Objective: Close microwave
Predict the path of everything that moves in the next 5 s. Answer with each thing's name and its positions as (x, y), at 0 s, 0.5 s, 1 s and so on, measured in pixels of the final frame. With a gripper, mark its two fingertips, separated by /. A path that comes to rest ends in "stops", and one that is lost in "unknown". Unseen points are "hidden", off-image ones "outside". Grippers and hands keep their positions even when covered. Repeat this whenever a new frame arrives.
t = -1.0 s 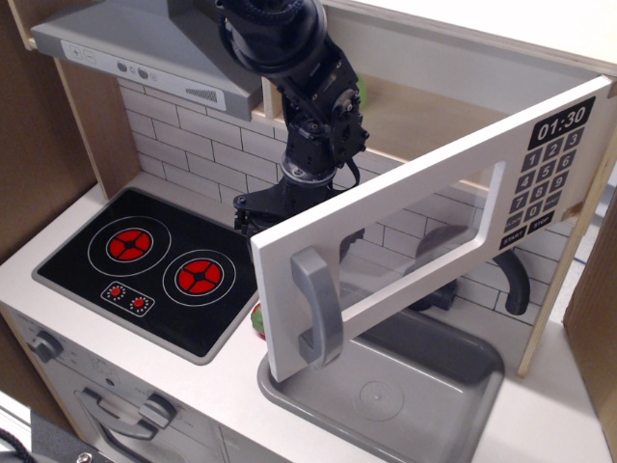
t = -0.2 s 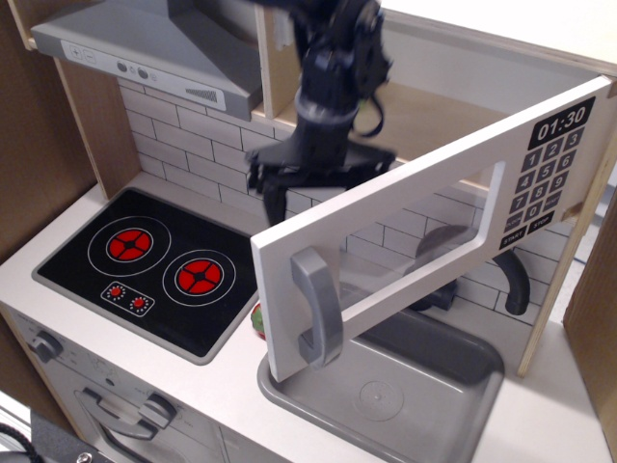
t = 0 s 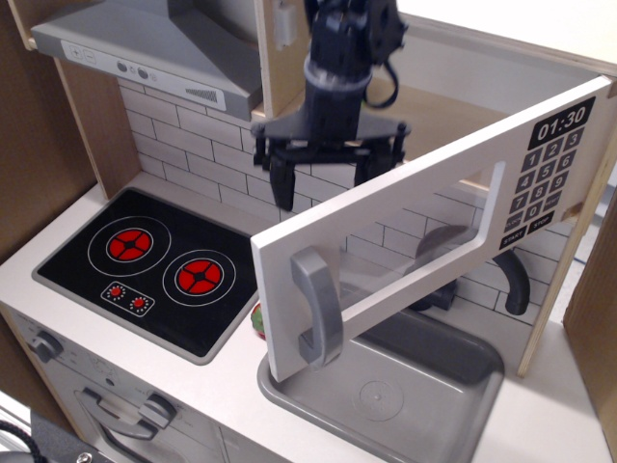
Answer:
white microwave door: (429, 229) (431, 231) (434, 233) (432, 232) (430, 230) (420, 214) (418, 211) (418, 211) (418, 211) (413, 183) (407, 154)
black robot gripper: (284, 209)/(367, 206) (344, 170)/(441, 169) (403, 130)/(514, 131) (403, 156)/(511, 172) (379, 171)/(475, 200) (380, 130)/(478, 159) (392, 148)/(509, 174) (395, 289)/(503, 302) (377, 374)/(474, 374) (349, 312)/(439, 308) (322, 249)/(404, 242)

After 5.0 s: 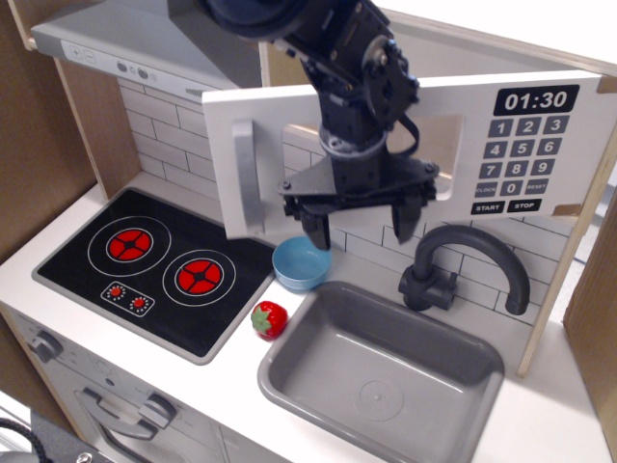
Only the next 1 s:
white microwave door: (407, 154) (414, 129) (422, 108)
black robot gripper: (322, 249)/(404, 242) (326, 200)/(403, 193) (329, 163)/(402, 156)

